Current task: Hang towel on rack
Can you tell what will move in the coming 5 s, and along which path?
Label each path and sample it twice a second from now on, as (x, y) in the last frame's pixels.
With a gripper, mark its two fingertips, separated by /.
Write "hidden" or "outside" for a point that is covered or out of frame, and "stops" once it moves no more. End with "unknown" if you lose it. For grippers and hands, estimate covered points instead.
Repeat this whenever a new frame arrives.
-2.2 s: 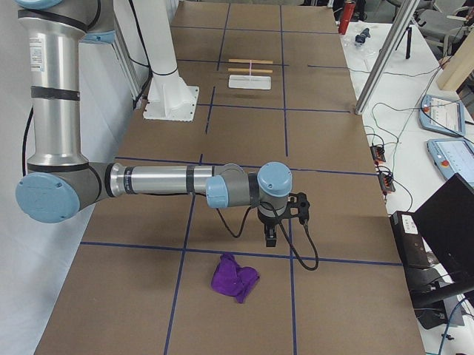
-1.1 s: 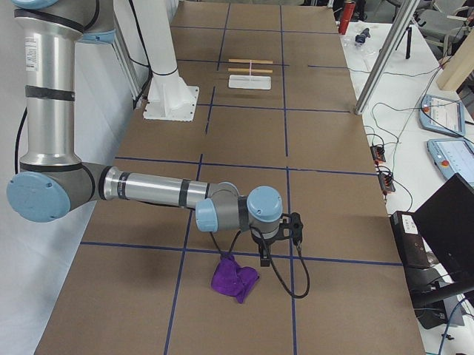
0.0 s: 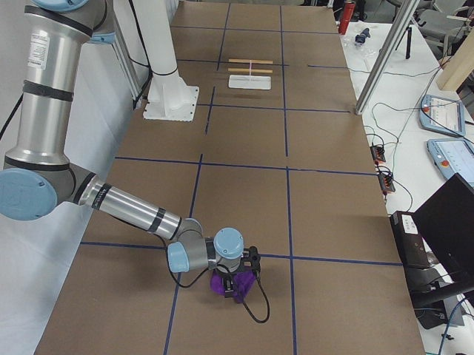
purple towel: (233, 282) (238, 277) (244, 268) (273, 210) (302, 152) (303, 110) (284, 80) (267, 52) (262, 49) (257, 46) (256, 45)
robot's left gripper: outside outside outside outside outside outside outside (286, 5)/(286, 0) (286, 19)/(289, 9) (281, 39)/(290, 30) (269, 50)/(280, 43)
robot's right gripper: (225, 266)/(228, 291) (223, 271)/(225, 289) (234, 268)/(235, 271) (266, 229)/(267, 232) (303, 162)/(305, 164) (306, 99)/(308, 101) (282, 69)/(283, 71) (263, 57)/(264, 59) (256, 54)/(257, 55) (251, 50)/(252, 52) (249, 48)/(251, 50)

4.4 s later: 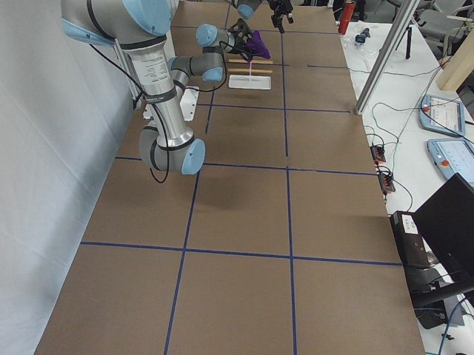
purple towel: (257, 46) (256, 45) (256, 44) (256, 44) (256, 45) (256, 46) (256, 51) (257, 59) (257, 66) (254, 73) (251, 75)
robot's left gripper: (284, 35)/(292, 25) (271, 49)/(281, 42) (263, 49)/(273, 42) (260, 50)/(270, 44) (258, 52)/(267, 47) (260, 52)/(264, 50) (262, 50)/(262, 50) (261, 48)/(261, 48) (263, 45)/(263, 44) (263, 49)/(263, 49) (254, 58)/(254, 58)
robot's right gripper: (251, 51)/(253, 53) (249, 48)/(251, 50) (250, 49)/(251, 51) (250, 49)/(252, 51) (250, 48)/(251, 50) (250, 49)/(251, 50) (250, 48)/(251, 50) (241, 47)/(249, 59) (236, 65)/(246, 80) (257, 91)/(265, 106) (268, 123)/(275, 137)

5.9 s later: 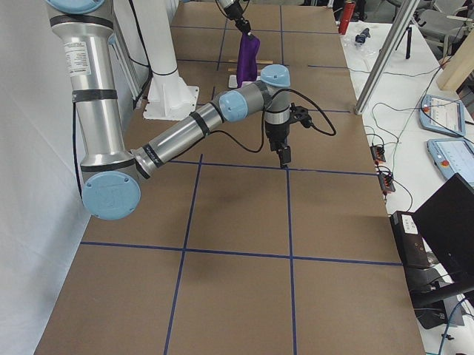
purple towel: (247, 61) (250, 61) (251, 66) (252, 70) stops
robot's left gripper: (252, 41)/(253, 41) (257, 35)/(258, 35) (260, 39)/(260, 39) (259, 36)/(263, 41) (264, 25)/(267, 36) (279, 4)/(278, 17) outside/(281, 3) outside outside/(268, 1) stops
robot's right gripper: (274, 151)/(283, 167) (274, 152)/(283, 168) (274, 152)/(283, 169) (274, 152)/(282, 170) (278, 154)/(287, 172) (278, 163)/(286, 181) (276, 171)/(281, 191) (276, 180)/(278, 203) (272, 195)/(272, 220) (270, 210)/(269, 236) (270, 214)/(270, 240)

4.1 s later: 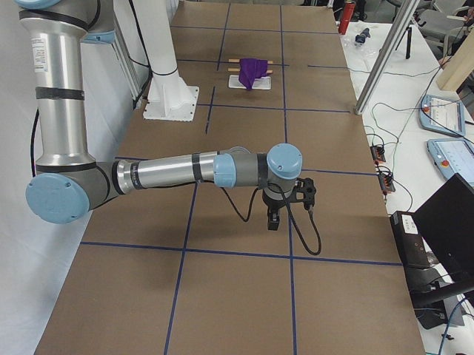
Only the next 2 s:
robot's right gripper: (271, 200)/(271, 225) (270, 212)/(270, 238) stops

